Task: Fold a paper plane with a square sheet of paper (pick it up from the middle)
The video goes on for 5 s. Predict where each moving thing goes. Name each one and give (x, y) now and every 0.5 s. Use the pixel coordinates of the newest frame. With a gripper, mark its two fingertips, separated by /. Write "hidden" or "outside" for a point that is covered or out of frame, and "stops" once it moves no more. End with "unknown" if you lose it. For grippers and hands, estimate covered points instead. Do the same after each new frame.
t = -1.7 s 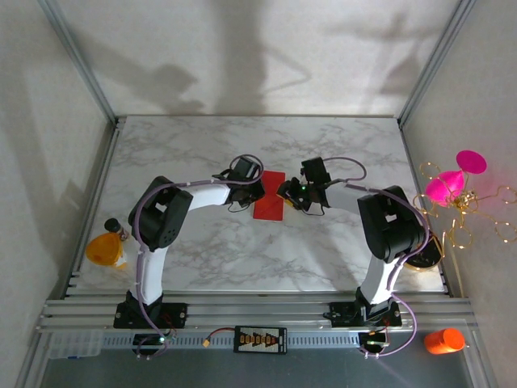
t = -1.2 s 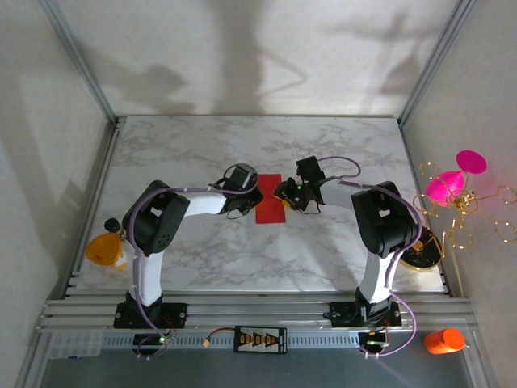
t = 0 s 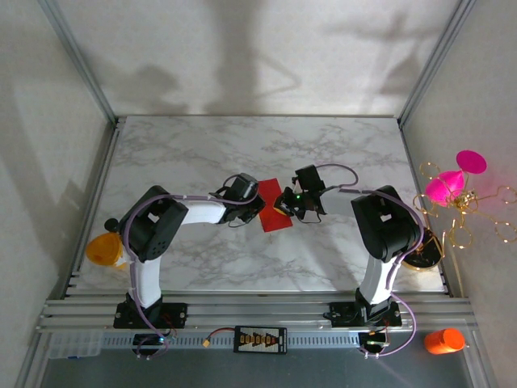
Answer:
red sheet of paper: (271, 205) (269, 178) (265, 171) (263, 168) (253, 165) (223, 160) (219, 188) (218, 189) (219, 191) (234, 195) (249, 200)
robot's left gripper: (261, 206)/(262, 205) (241, 181)/(249, 170) (256, 185)/(265, 171) (261, 177)/(263, 173) (254, 174)/(254, 173) (225, 166)/(226, 166) (245, 192)/(251, 192) (208, 174)/(222, 164) (169, 189)/(186, 168) (179, 188)/(195, 167) (212, 201)/(231, 185)
robot's right gripper: (275, 208)/(275, 208) (275, 178)/(275, 178) (269, 169)/(269, 169) (271, 171)/(271, 171) (281, 169)/(287, 176) (302, 160)/(319, 169) (311, 167)/(328, 178) (265, 182)/(278, 187) (214, 191)/(223, 192) (223, 197)/(234, 198) (258, 201)/(268, 203)

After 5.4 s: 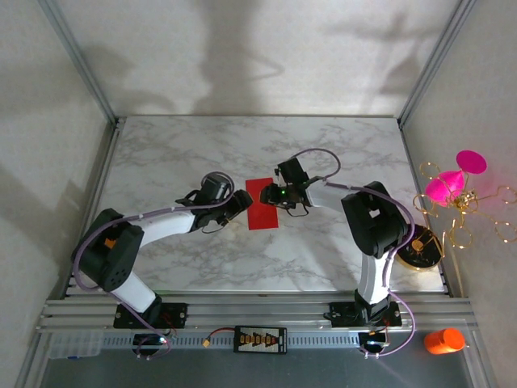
robot's left gripper: (235, 213)/(249, 202) (247, 222)/(253, 217) (251, 220)/(257, 215) (251, 210)/(257, 205) (254, 209)/(256, 207) (254, 207)/(254, 207) (255, 203)/(255, 203) (254, 206)/(254, 205) (254, 206)/(254, 206) (255, 206)/(255, 206) (243, 204)/(248, 197)
robot's right gripper: (263, 200)/(271, 202) (264, 200)/(272, 203) (264, 200)/(273, 203) (264, 200)/(273, 203) (264, 199)/(272, 202) (272, 182)/(289, 180) (260, 217)/(273, 202) (258, 221)/(268, 207) (258, 213)/(264, 203) (257, 214)/(261, 207) (258, 215)/(258, 214)

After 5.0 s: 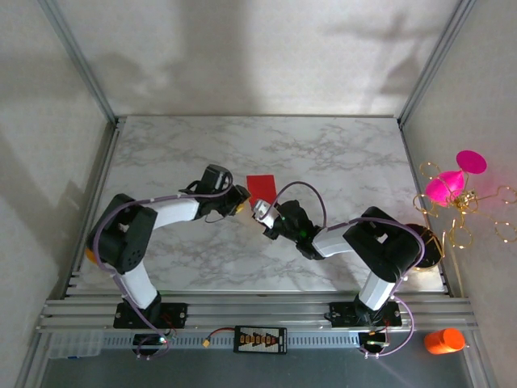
red sheet of paper: (263, 198) (254, 206) (254, 211) stops
robot's left gripper: (243, 204)/(249, 197) (249, 189)/(254, 184) (252, 199)/(253, 198) (252, 199)/(253, 198) (252, 199)/(253, 198) (252, 199)/(253, 198) (252, 199)/(253, 198) (252, 198)/(254, 197) (245, 199)/(248, 196) (253, 214)/(255, 211) (249, 221)/(251, 218)
robot's right gripper: (258, 215)/(258, 214) (250, 225)/(250, 225) (252, 228)/(253, 228) (256, 219)/(256, 219) (260, 221)/(260, 221) stops

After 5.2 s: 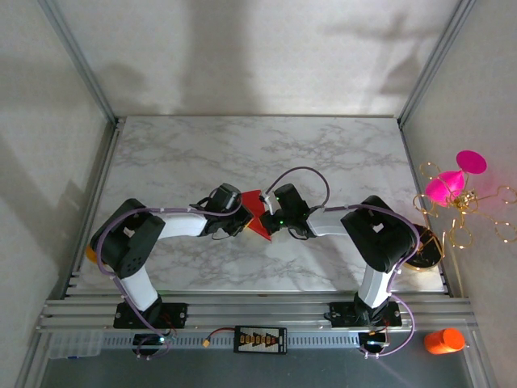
robot's right gripper: (262, 219)/(262, 219) (261, 219)/(262, 218) (260, 220)/(262, 219) (260, 219)/(263, 218) (260, 209)/(263, 208) (254, 227)/(254, 227) (256, 232)/(256, 232) (256, 232)/(256, 232) (258, 231)/(258, 231) (258, 233)/(259, 233) (265, 237)/(266, 237)

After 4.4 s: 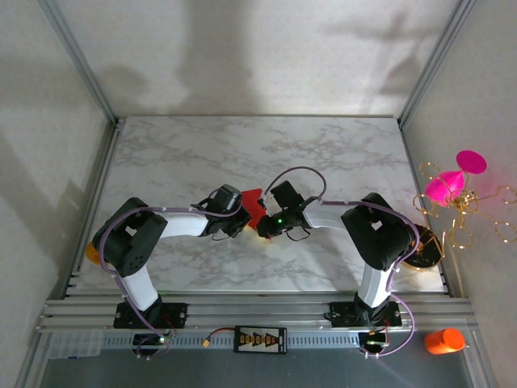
robot's left gripper: (248, 221)/(249, 220) (248, 221)/(249, 220) (249, 220)/(250, 219) (250, 219)/(251, 218) (254, 211)/(258, 208) (258, 217)/(259, 216) (258, 220)/(259, 220) (256, 218)/(258, 217) (247, 210)/(249, 209) (230, 195)/(233, 193) (251, 209)/(253, 208)
robot's right gripper: (258, 233)/(259, 233) (263, 235)/(263, 235) (268, 237)/(268, 237) (262, 229)/(262, 228) (263, 230)/(264, 230) (264, 230)/(264, 230) (264, 230)/(264, 230) (265, 230)/(265, 230) (265, 228)/(265, 228) (264, 227)/(264, 227) (261, 219)/(261, 219)

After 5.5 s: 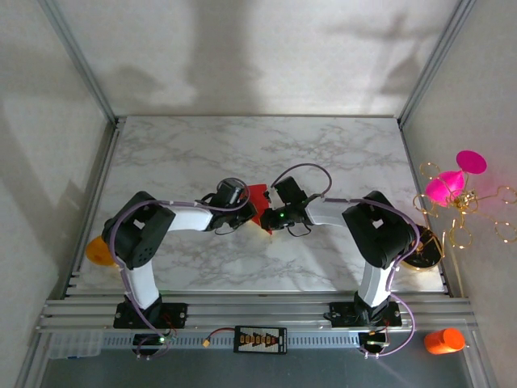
robot's left gripper: (254, 213)/(255, 213) (255, 212)/(256, 211) (249, 201)/(256, 196) (235, 204)/(241, 197) (244, 208)/(247, 205) (246, 208)/(249, 205) (252, 209)/(253, 207) (249, 203)/(249, 202) stops
robot's right gripper: (262, 225)/(262, 225) (269, 234)/(269, 234) (272, 212)/(274, 212) (264, 209)/(266, 209) (265, 211)/(268, 212) (266, 211)/(267, 212) (266, 210)/(269, 210) (272, 194)/(282, 193) (257, 213)/(266, 206) stops

